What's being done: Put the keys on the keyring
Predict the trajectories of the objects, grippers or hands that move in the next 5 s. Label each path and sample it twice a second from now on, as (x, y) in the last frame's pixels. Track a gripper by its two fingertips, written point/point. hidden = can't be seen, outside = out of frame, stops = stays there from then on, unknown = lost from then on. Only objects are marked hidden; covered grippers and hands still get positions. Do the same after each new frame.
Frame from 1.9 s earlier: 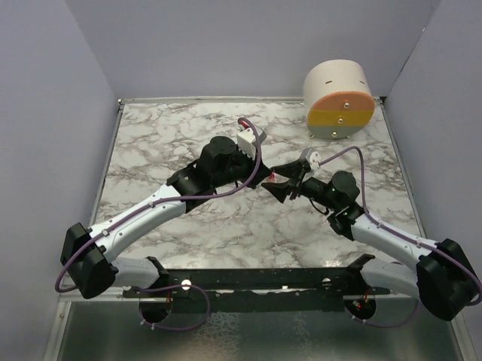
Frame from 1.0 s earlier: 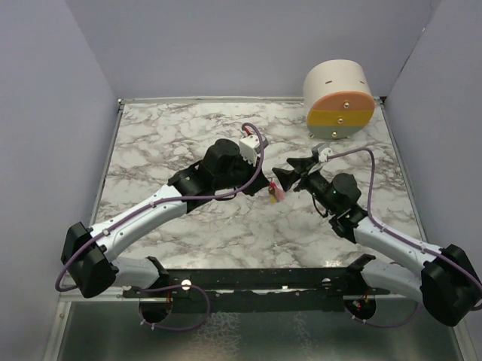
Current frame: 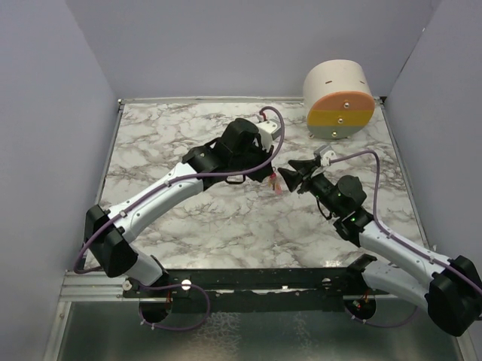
keyring with pink strap: (277, 186) (264, 178) (264, 179) (265, 189) (263, 189) (264, 186) hidden hidden hidden (270, 183) (269, 179)
red-headed key: (273, 179) (264, 173) (265, 176) (264, 185) (264, 184) hidden hidden (272, 174) stops
yellow-headed key: (271, 183) (261, 176) (261, 179) (263, 187) (261, 186) (262, 184) (262, 185) (263, 183) (264, 182) (263, 180) (265, 175)
robot's right gripper: (279, 167)/(288, 161) (275, 173)/(279, 169) (265, 184)/(268, 179) (265, 182)/(267, 179) (267, 179)/(268, 178) (268, 179)/(271, 174) (268, 178)/(269, 176) (273, 174)/(274, 173) (273, 173)/(275, 172) (270, 179)/(271, 177) (270, 178)/(277, 169)

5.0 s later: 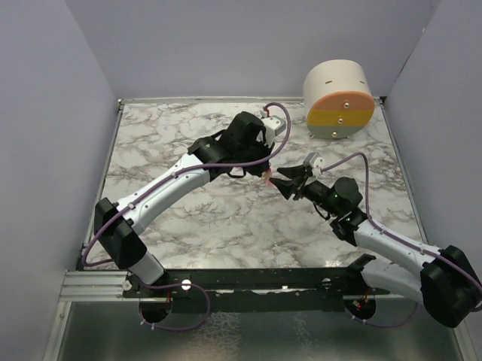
keyring with pink strap: (269, 179) (268, 174) (269, 173) (271, 173) (268, 177) (268, 180) (269, 173) (261, 169) (251, 166) (234, 161) (221, 158)
yellow-headed key: (265, 175) (265, 174) (267, 173) (269, 174) (268, 175) (269, 169) (269, 162) (263, 158) (258, 156) hidden hidden
robot's left gripper: (268, 168)/(268, 168) (270, 164)/(270, 164) (273, 163)/(273, 163) (276, 165)/(276, 165) (276, 167)/(276, 167) (272, 160)/(273, 161) (261, 154)/(265, 156) (244, 158)/(249, 160) (235, 162)/(240, 164) (221, 163)/(226, 164) (213, 172)/(218, 173)
robot's right gripper: (270, 178)/(277, 169) (271, 177)/(277, 169) (267, 181)/(271, 174) (266, 180)/(269, 175) (268, 177)/(270, 174) (268, 176)/(270, 174) (268, 166)/(269, 165) (263, 164)/(265, 163) (251, 158)/(252, 158) (234, 154)/(235, 155) (216, 147)/(217, 147)

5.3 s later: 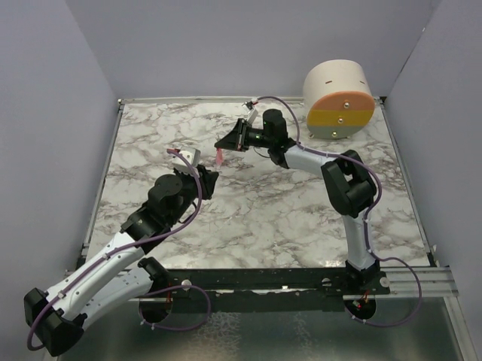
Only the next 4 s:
keyring with pink strap: (219, 156) (225, 162) (233, 166) stops
robot's left gripper: (212, 171)/(217, 172) (214, 171)/(219, 172) (215, 172)/(220, 173) (216, 172)/(221, 174) (218, 177)/(230, 179) (211, 170)/(235, 170) (211, 161)/(235, 159) (194, 160)/(218, 157) (180, 164)/(205, 159)
robot's right gripper: (214, 147)/(215, 147) (228, 159)/(229, 159) (246, 167)/(251, 169) (258, 168)/(265, 170) (280, 165)/(297, 168) (314, 160)/(334, 171) (310, 158)/(332, 166) stops

